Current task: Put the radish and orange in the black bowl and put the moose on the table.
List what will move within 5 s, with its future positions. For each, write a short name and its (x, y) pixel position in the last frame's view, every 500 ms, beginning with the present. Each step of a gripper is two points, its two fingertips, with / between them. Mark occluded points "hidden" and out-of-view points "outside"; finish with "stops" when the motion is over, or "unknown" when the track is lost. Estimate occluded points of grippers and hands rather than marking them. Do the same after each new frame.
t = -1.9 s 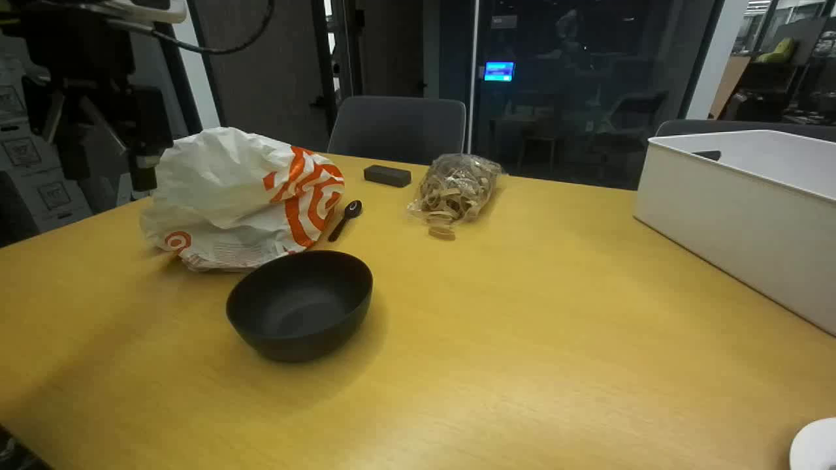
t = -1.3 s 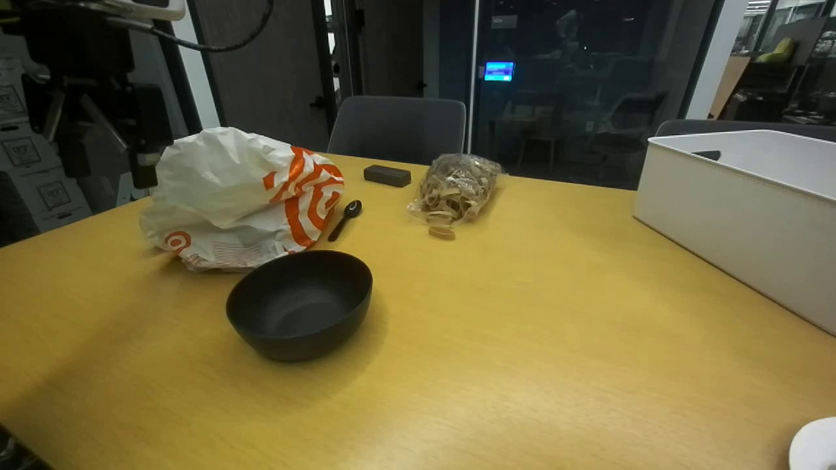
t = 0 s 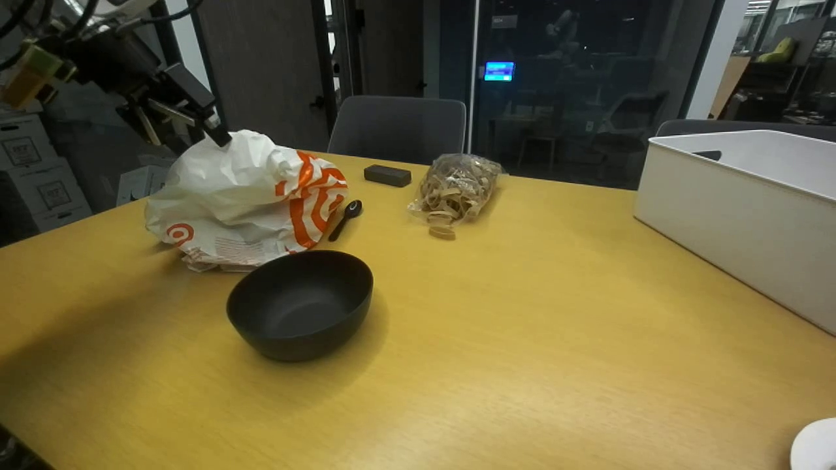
white and orange plastic bag: (244, 202) (247, 207) (248, 210) (251, 209) (258, 207) (272, 199) stops
red plush radish with green leaves: hidden hidden hidden hidden (211, 213) (220, 221) (223, 225) stops
gripper: (225, 142)/(193, 158) (232, 162)/(199, 177) (259, 178)/(238, 185) (256, 180)/(254, 181) (292, 170)/(292, 170) (353, 120)/(352, 122) (356, 98)/(345, 122) (316, 66)/(283, 100) (259, 103)/(217, 126) (253, 128)/(210, 151) (254, 184)/(210, 202)

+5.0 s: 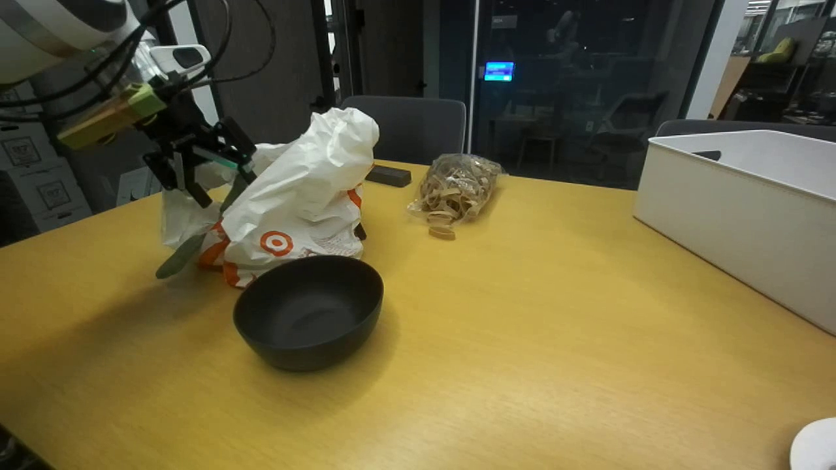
red plush radish with green leaves: (223, 227) (223, 228) (224, 229) (225, 230) (225, 204) (225, 177) (242, 178) (260, 185) (274, 232) (276, 261) (273, 283)
gripper: (254, 184)/(210, 202) (259, 223)/(215, 234) (264, 235)/(242, 240) (258, 231)/(249, 232) (258, 196)/(248, 197) (257, 172)/(246, 170) (278, 145)/(266, 140) (300, 173)/(289, 166) (309, 234)/(301, 229) (321, 273)/(313, 270) (316, 288)/(295, 280)

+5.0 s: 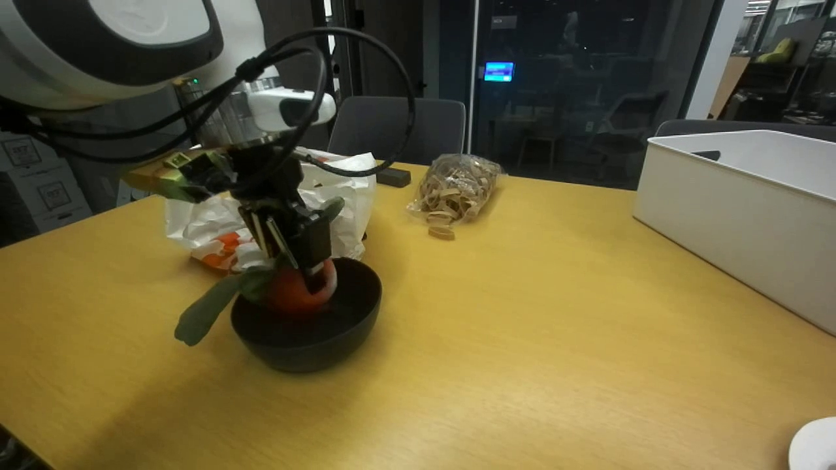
red plush radish with green leaves: (273, 283) (311, 309) (311, 309) (311, 309) (311, 309) (311, 309) (311, 309) (311, 309) (311, 309) (312, 315) (312, 320)
brown plush moose: (280, 209) (280, 209) (280, 209) (280, 209) (280, 209) (281, 210) (285, 213) (285, 210) (266, 195) (295, 176) (310, 157)
gripper: (316, 288)/(295, 280) (344, 226)/(303, 218) (313, 143)/(268, 144) (273, 162)/(225, 168) (318, 183)/(273, 198) (328, 200)/(286, 213) (320, 207)/(302, 212) (311, 208)/(306, 208) (293, 193)/(286, 193) (322, 163)/(316, 165) (332, 137)/(327, 139)

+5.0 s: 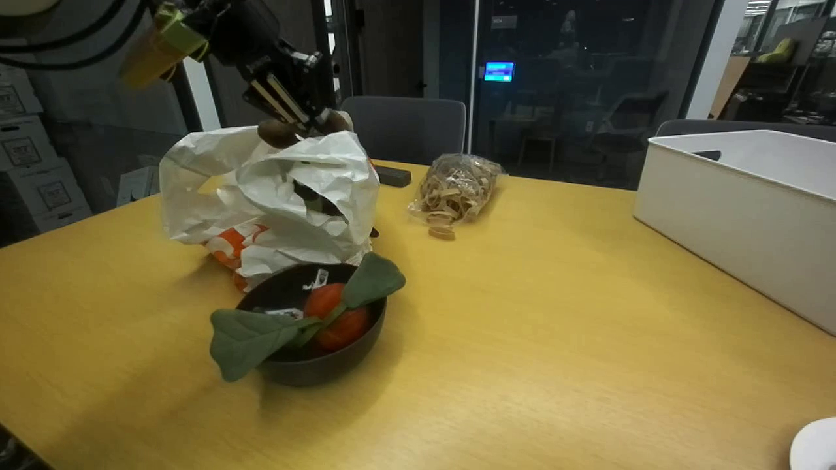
brown plush moose: (310, 157) (292, 153) (263, 136) (243, 97) (261, 74) (334, 100) (408, 134) (448, 185) (494, 291) (505, 304) (507, 305)
gripper: (332, 137)/(327, 139) (320, 148)/(313, 146) (281, 139)/(273, 136) (245, 77)/(235, 74) (261, 49)/(252, 45) (343, 87)/(335, 83) (419, 129)/(412, 124) (461, 184)/(455, 178) (476, 225)/(467, 210) (465, 245)/(447, 210) (388, 134)/(361, 121)

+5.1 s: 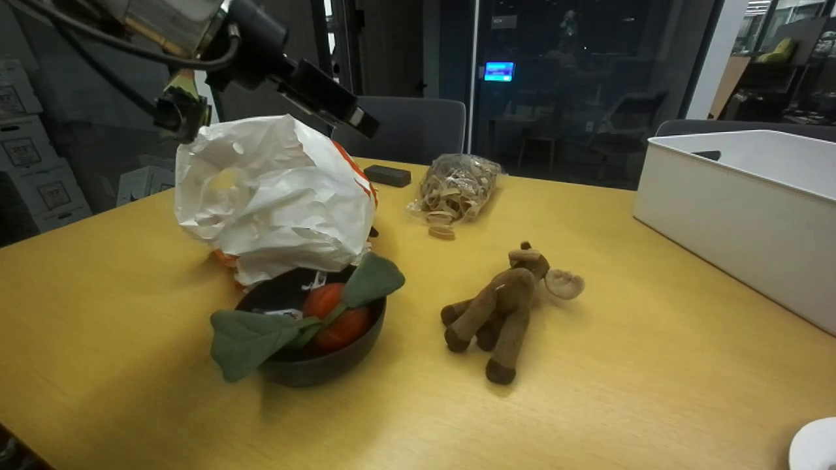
white and orange plastic bag: (276, 198) (278, 206) (282, 208) (286, 209) stops
gripper: (375, 129)/(347, 118) (330, 162)/(293, 154) (332, 232)/(292, 222) (347, 205)/(307, 202) (347, 236)/(308, 233) (345, 233)/(325, 232) (346, 236)/(339, 235) (348, 217)/(340, 216) (347, 215)/(316, 215) (344, 198)/(304, 198) (348, 215)/(310, 216)

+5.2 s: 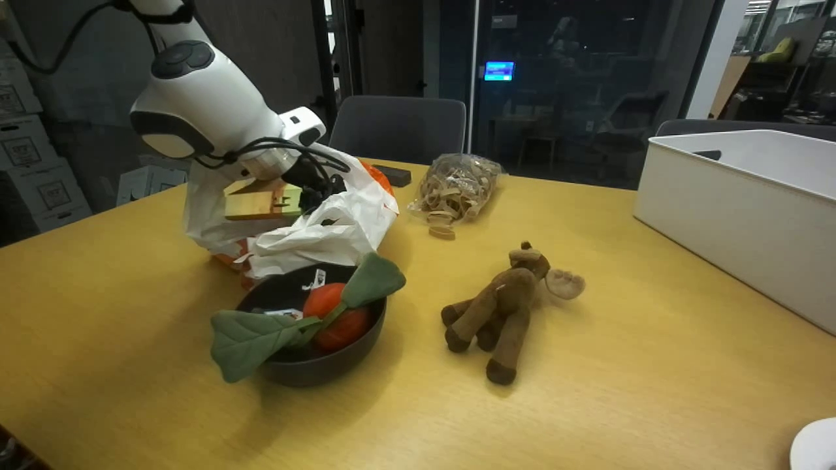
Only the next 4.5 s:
white and orange plastic bag: (290, 211) (291, 208) (291, 205) (301, 201) (309, 199) (313, 199) (317, 200) (318, 199) (314, 196) (312, 195)
black spoon: hidden hidden (370, 219) (377, 216) (382, 213) (385, 212) stops
gripper: (350, 214)/(312, 217) (356, 197)/(319, 205) (355, 195)/(321, 204) (367, 198)/(332, 205) (374, 198)/(339, 201) (383, 205)/(349, 208) (385, 206)/(353, 209) (385, 208)/(357, 210) (368, 195)/(335, 193) (318, 178)/(279, 174)

